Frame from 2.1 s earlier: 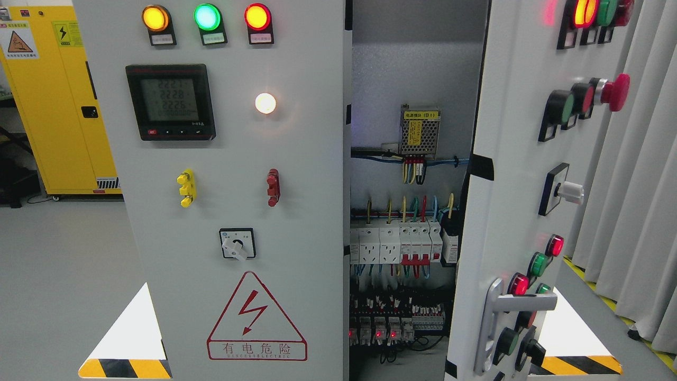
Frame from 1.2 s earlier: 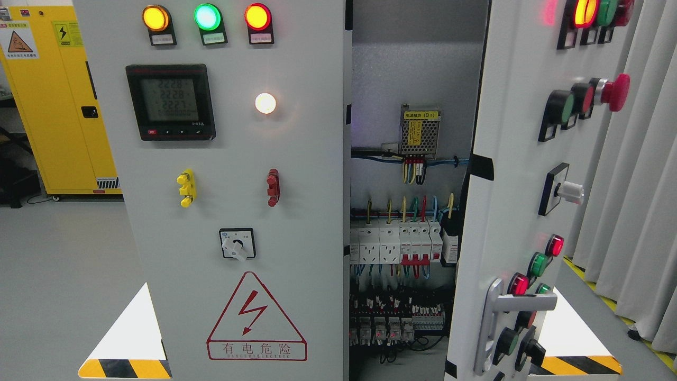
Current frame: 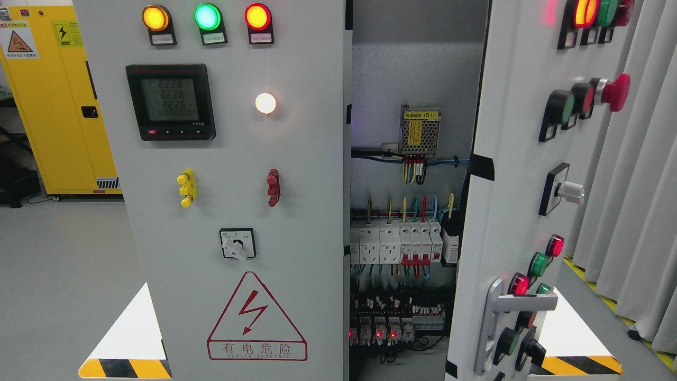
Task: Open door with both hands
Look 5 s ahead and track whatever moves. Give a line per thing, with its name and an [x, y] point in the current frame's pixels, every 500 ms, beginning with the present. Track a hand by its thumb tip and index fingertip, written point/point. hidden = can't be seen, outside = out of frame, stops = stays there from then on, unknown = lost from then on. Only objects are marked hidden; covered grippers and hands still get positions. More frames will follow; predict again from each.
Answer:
grey cabinet door with push buttons and handle: [532, 180] [532, 180] [532, 180] [532, 180] [532, 180] [532, 180] [532, 180] [532, 180] [532, 180] [535, 180] [552, 181]
left robot hand: outside outside outside [140, 354]/[230, 342] [171, 283]/[265, 282] [205, 221]/[304, 231] [246, 174]/[353, 197] [305, 145]/[410, 178] [363, 148]/[460, 183] [409, 154]/[498, 187] [439, 156]/[525, 192]

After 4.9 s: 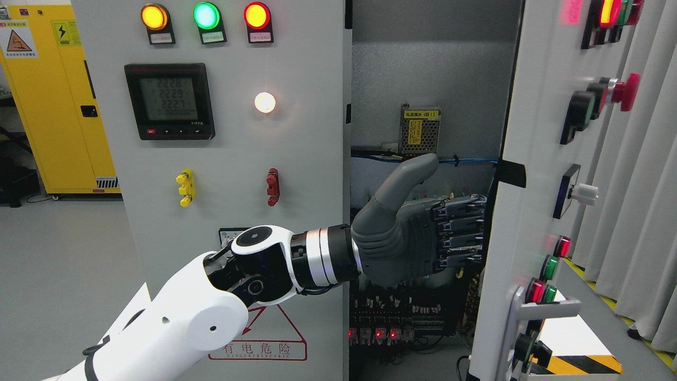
grey cabinet door with push buttons and handle: [548, 180] [569, 183] [598, 187] [607, 195] [611, 200] [613, 203] [615, 205] stops
left robot hand: [435, 158]/[519, 192] [456, 150]/[550, 194] [498, 151]/[599, 202] [543, 158]/[635, 206] [577, 156]/[665, 202] [613, 157]/[676, 204] [640, 165]/[676, 210] [671, 177]/[676, 217] [676, 180]/[676, 222] [661, 179]/[676, 217] [546, 177]/[609, 210]

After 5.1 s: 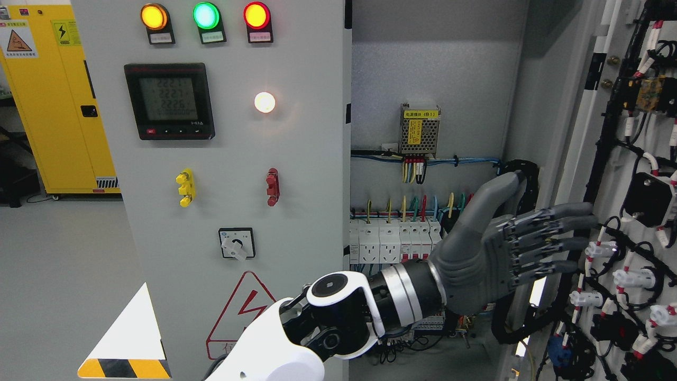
left robot hand: [516, 177]/[591, 208] [411, 292]/[472, 312] [364, 366]/[417, 376] outside outside outside outside outside outside outside outside

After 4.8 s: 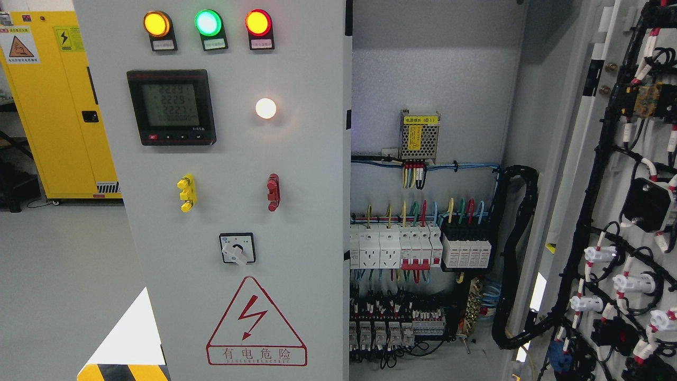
right robot hand: outside [449, 380]/[431, 342] [433, 315]/[415, 275] [415, 260]/[400, 226] [397, 222]/[382, 196] [389, 204]/[369, 186] [385, 196]/[357, 182] [386, 191]/[349, 177] [383, 190]/[341, 177] [383, 188]/[336, 177] [384, 184]/[333, 177]

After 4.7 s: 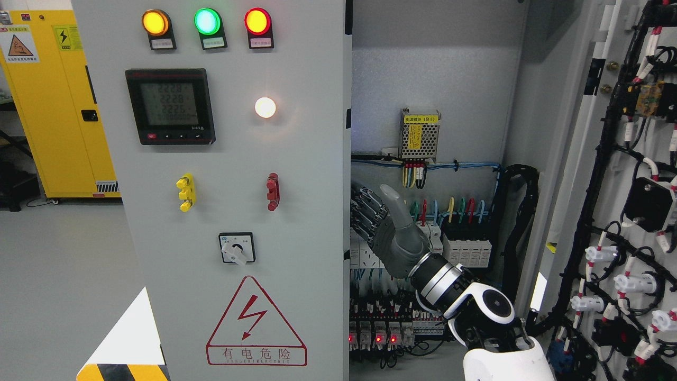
grey cabinet door with meter and warning sign: [233, 180] [233, 180] [233, 180] [230, 181] [206, 183] [167, 187] [117, 195] [67, 203] stops
right robot hand: [383, 186]/[334, 177] [385, 183]/[333, 177] [386, 180]/[331, 177] [384, 181]/[329, 177] [386, 184]/[332, 180] [388, 190]/[334, 186] [378, 212]/[321, 207] [368, 234]/[308, 227] [288, 304]/[252, 303] [207, 375]/[196, 380] outside

